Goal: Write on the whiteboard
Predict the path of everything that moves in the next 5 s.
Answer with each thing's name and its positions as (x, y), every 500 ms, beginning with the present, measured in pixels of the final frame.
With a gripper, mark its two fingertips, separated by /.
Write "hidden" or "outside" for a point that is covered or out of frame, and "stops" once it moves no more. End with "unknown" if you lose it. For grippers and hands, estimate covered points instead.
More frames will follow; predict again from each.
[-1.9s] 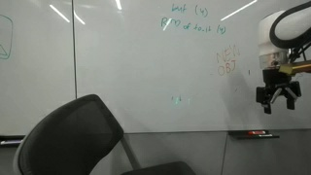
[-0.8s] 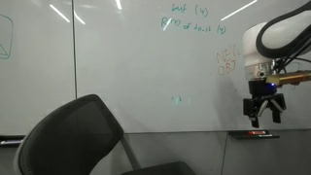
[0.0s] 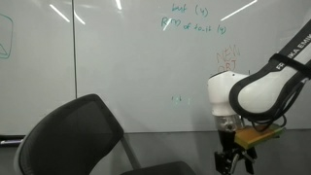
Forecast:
green whiteboard marker: hidden hidden hidden hidden hidden hidden hidden (192, 154) (196, 134) (196, 122) (196, 113)
gripper: (250, 172)/outside outside outside outside outside outside outside (186, 151)/(183, 154) (190, 128)/(187, 131) (191, 119)/(189, 122) (191, 110)/(189, 113)

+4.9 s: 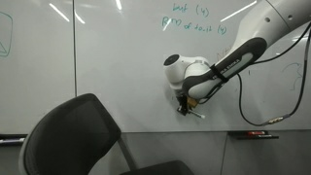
green whiteboard marker: (196, 114) (199, 107) (200, 109) (200, 111) (195, 113) (189, 115) (183, 118) (179, 118) (180, 115) stops
gripper: (190, 111)/(189, 114) (194, 105)/(192, 108) (194, 102)/(192, 104) (194, 108)/(193, 111) (192, 119)/(191, 122) (184, 119)/(183, 122) (178, 115)/(176, 118) (174, 115)/(172, 118) (177, 111)/(174, 113) (177, 109)/(175, 111) (177, 111)/(174, 114)

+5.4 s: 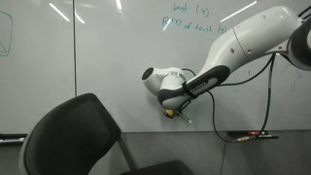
green whiteboard marker: (184, 117) (187, 118) (187, 115) (187, 112) (188, 110) (185, 110) (184, 116) (199, 123) (213, 125) hidden hidden
gripper: (181, 113)/(178, 116) (184, 113)/(182, 116) (184, 111)/(181, 114) (185, 107)/(182, 110) (185, 106)/(183, 108) (183, 106)/(180, 109) (177, 113)/(175, 115) (196, 121)/(194, 123) (214, 121)/(211, 123) (230, 155)/(228, 158) outside

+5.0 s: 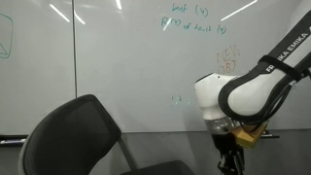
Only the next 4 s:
gripper: outside outside outside (211, 168)/(209, 169) (209, 164)/(207, 165) (213, 164)/(207, 167) stops

